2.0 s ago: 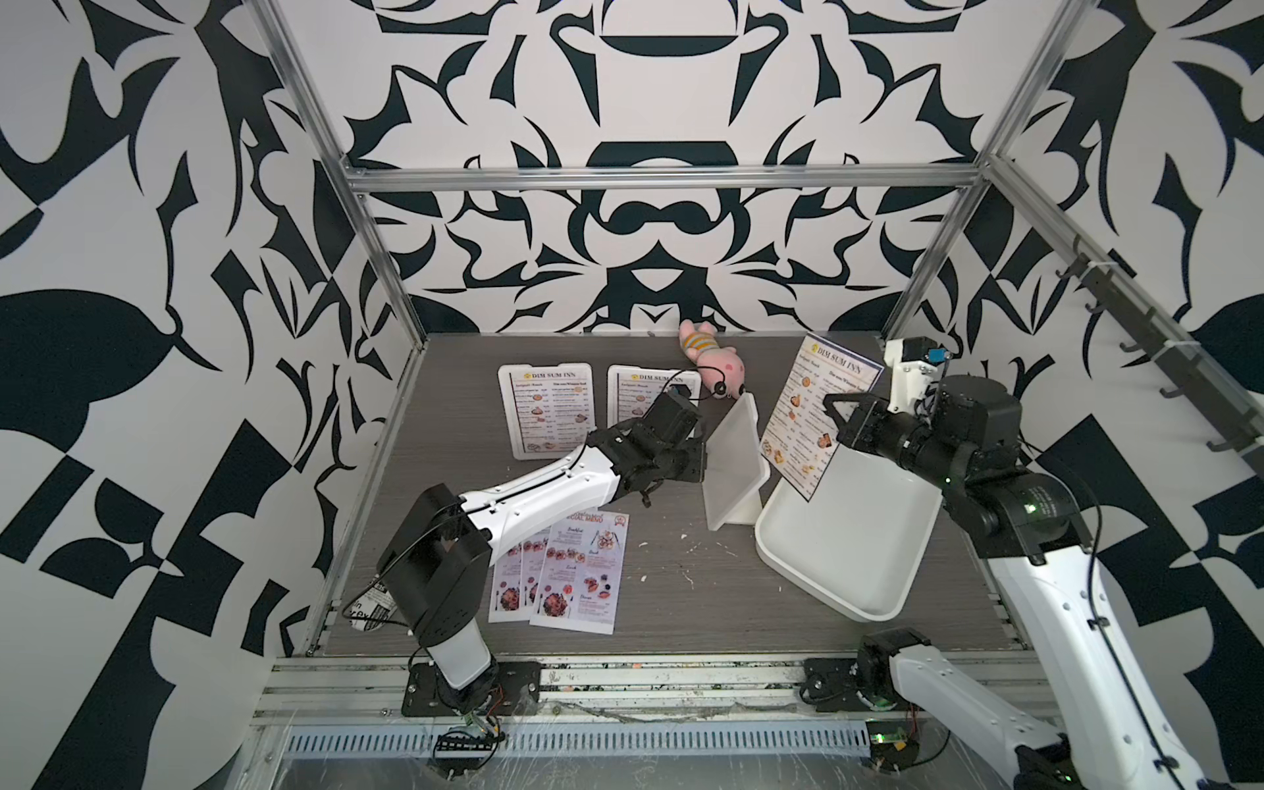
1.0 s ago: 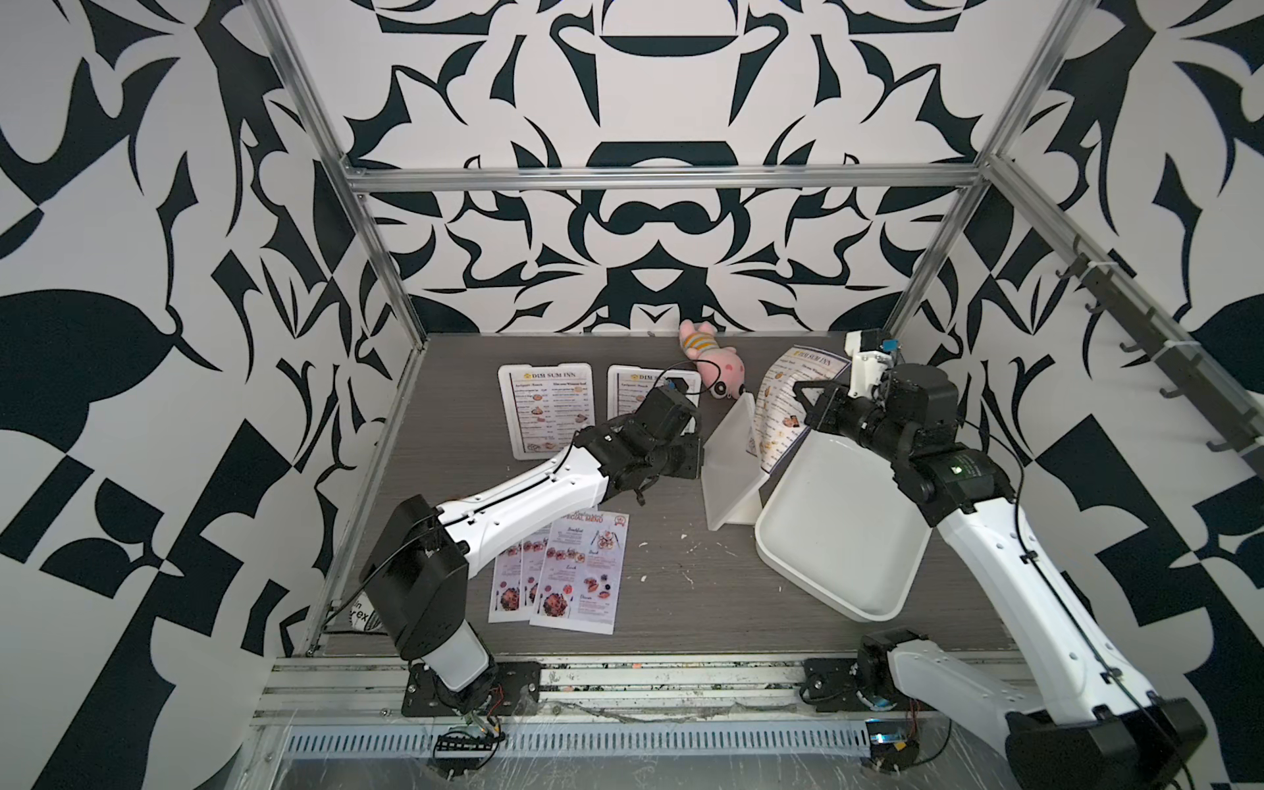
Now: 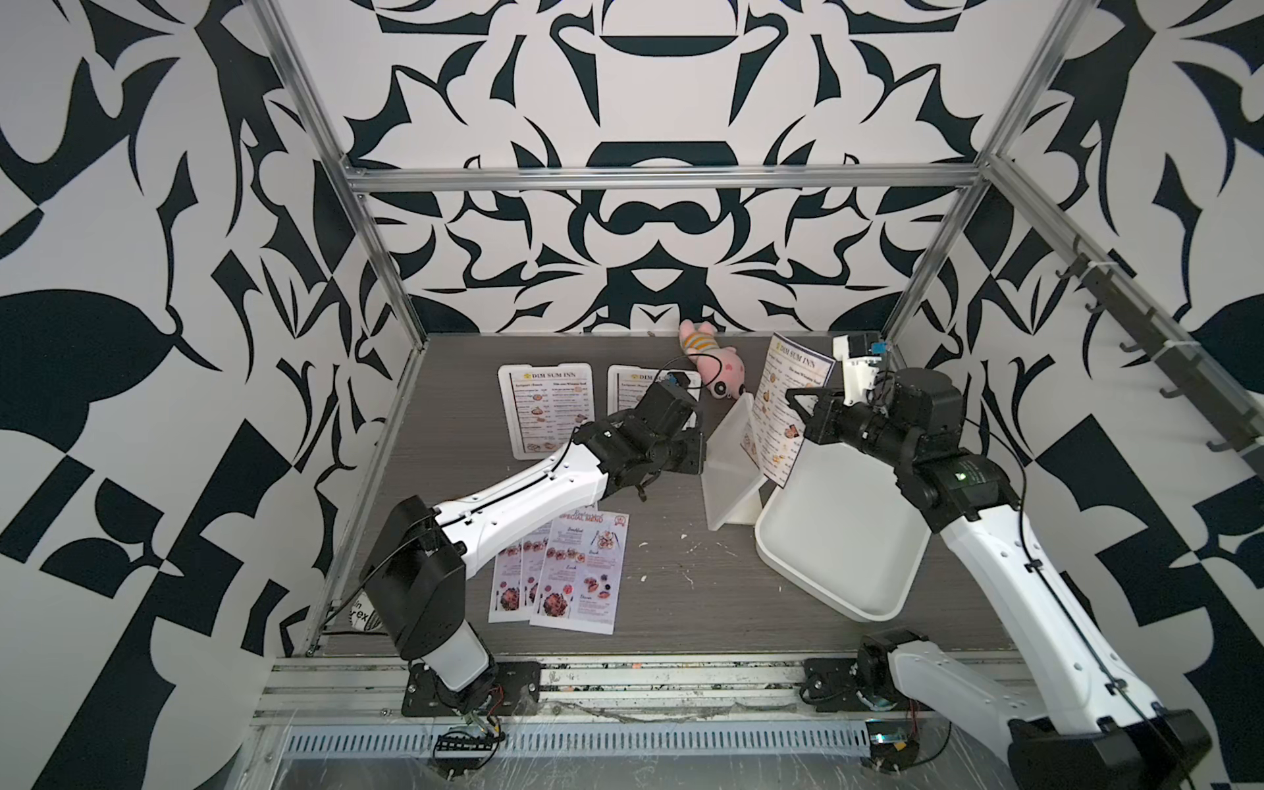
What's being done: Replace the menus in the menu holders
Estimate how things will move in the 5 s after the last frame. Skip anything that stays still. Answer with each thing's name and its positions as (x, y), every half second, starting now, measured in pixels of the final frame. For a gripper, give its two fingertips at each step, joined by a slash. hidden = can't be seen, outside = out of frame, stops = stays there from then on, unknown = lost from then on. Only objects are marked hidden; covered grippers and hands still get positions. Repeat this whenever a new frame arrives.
dim sum menu sheet: (788, 409) (782, 403) (778, 401) (780, 401) (782, 401) (780, 405) (762, 426) (744, 447) (732, 460) stops
left gripper: (707, 462)/(707, 442) (707, 462)/(707, 442) (707, 462)/(707, 442) (708, 462)/(708, 443) (710, 462)/(710, 444) (711, 462)/(711, 444) (711, 460)/(711, 443) (711, 459)/(711, 441) (698, 467)/(698, 449) (666, 488)/(666, 469) (633, 490)/(632, 472)
right gripper: (786, 397)/(788, 389) (774, 389)/(778, 381) (778, 391)/(782, 383) (780, 396)/(784, 388) (781, 401)/(785, 393) (782, 406)/(786, 399) (780, 414)/(784, 406) (777, 422)/(781, 414) (769, 431)/(773, 421) (751, 443)/(756, 428) (739, 448)/(745, 433)

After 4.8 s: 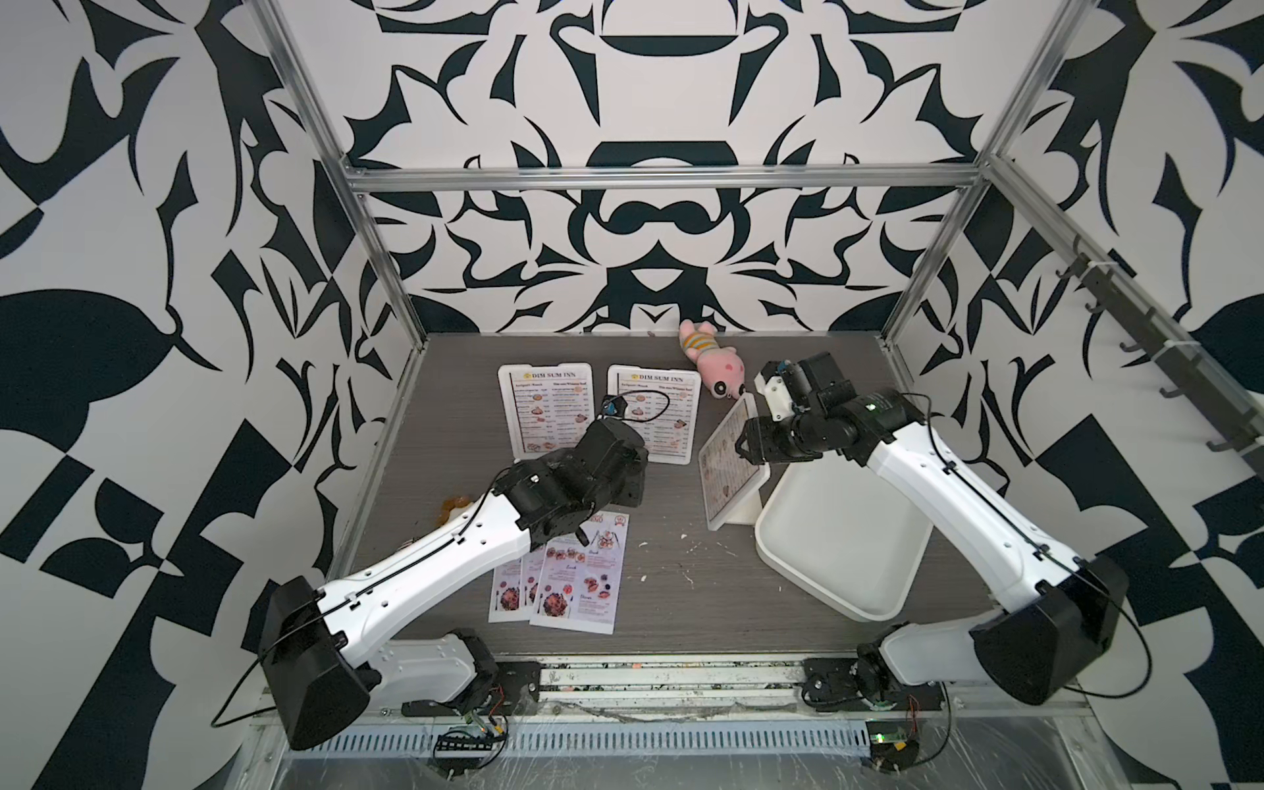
dim sum menu sheet: (731, 460) (731, 460) (731, 458) (732, 455) (733, 453) (734, 445) (736, 435) (741, 424) stops
clear menu holder with white frame: (735, 464) (733, 464) (733, 461) (734, 458) (735, 455) (735, 446) (736, 435) (741, 424) stops
left gripper: (640, 494)/(640, 474) (623, 486)/(620, 469) (629, 485)/(626, 469) (639, 486)/(638, 469) (650, 488)/(649, 470) (659, 481)/(659, 463) (668, 473)/(668, 455) (680, 466)/(679, 449) (697, 449)/(694, 435) (703, 443)/(699, 431) (675, 459)/(663, 451)
right gripper: (737, 448)/(745, 433) (743, 448)/(746, 433) (749, 452)/(752, 437) (755, 457)/(758, 443) (761, 461)/(765, 449) (763, 459)/(766, 446) (766, 449)/(768, 436) (773, 426)/(774, 412) (776, 433)/(779, 416) (773, 439)/(777, 422) (758, 434)/(760, 420)

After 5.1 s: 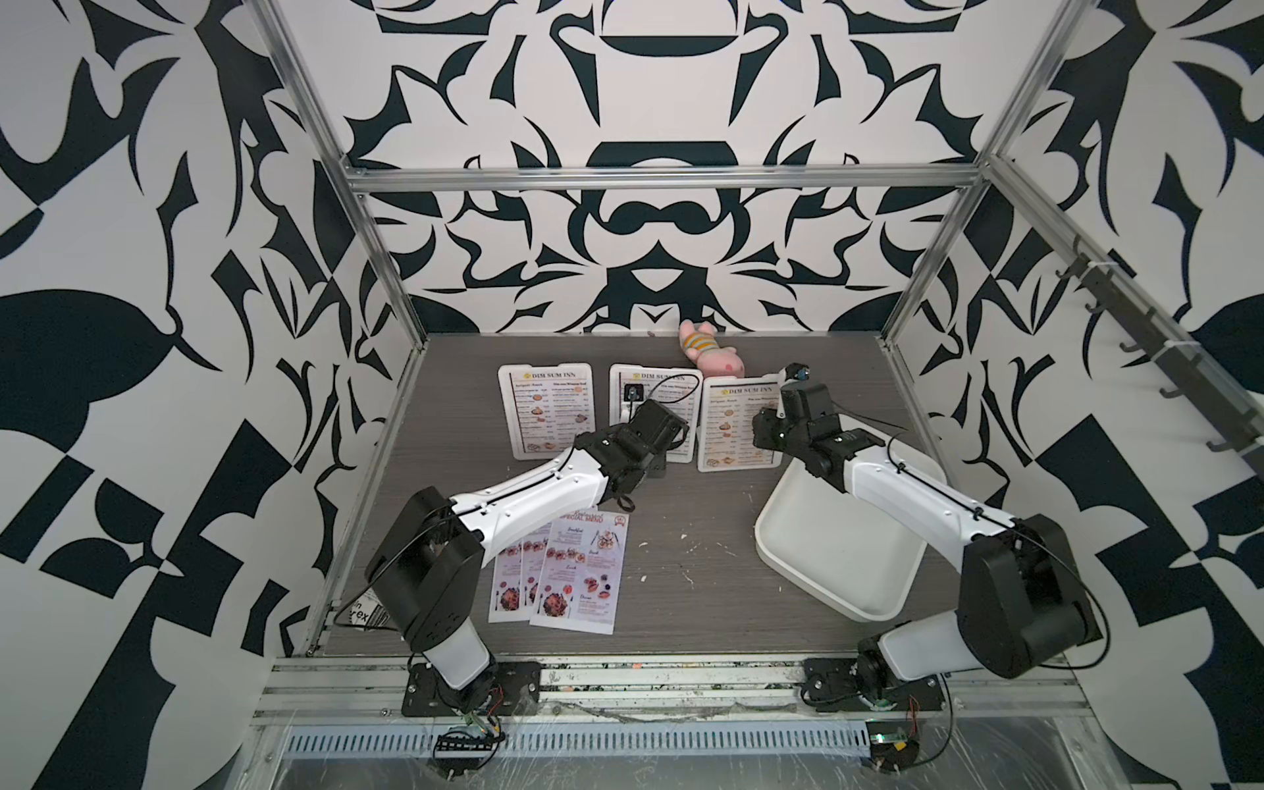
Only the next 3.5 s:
left gripper: (668, 462)/(654, 456) (624, 456)/(610, 450) (622, 456)/(608, 450) (615, 458)/(600, 452) (530, 451)/(500, 449) (505, 457)/(450, 460) (506, 448)/(440, 459) (506, 444)/(438, 458)
right gripper: (754, 433)/(756, 419) (719, 442)/(721, 427) (729, 431)/(733, 417) (753, 425)/(760, 412) (782, 469)/(808, 462) (791, 473)/(832, 472) (793, 462)/(838, 462) (788, 459)/(833, 459)

